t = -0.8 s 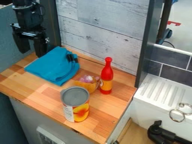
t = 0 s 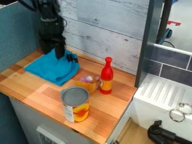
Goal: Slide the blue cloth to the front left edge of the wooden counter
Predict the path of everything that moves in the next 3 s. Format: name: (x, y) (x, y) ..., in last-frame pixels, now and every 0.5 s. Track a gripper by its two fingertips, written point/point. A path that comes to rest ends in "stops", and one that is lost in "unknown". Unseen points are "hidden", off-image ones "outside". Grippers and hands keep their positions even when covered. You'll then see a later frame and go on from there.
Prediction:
blue cloth: (54, 66) (54, 66) (54, 66) (50, 70) (37, 81) (33, 84) (34, 84)
black robot gripper: (47, 54)/(59, 58) (49, 58)/(60, 64) (51, 63)/(61, 69) (48, 69)/(58, 76) (34, 79)/(46, 85) (29, 81)/(42, 88) (33, 76)/(46, 82)

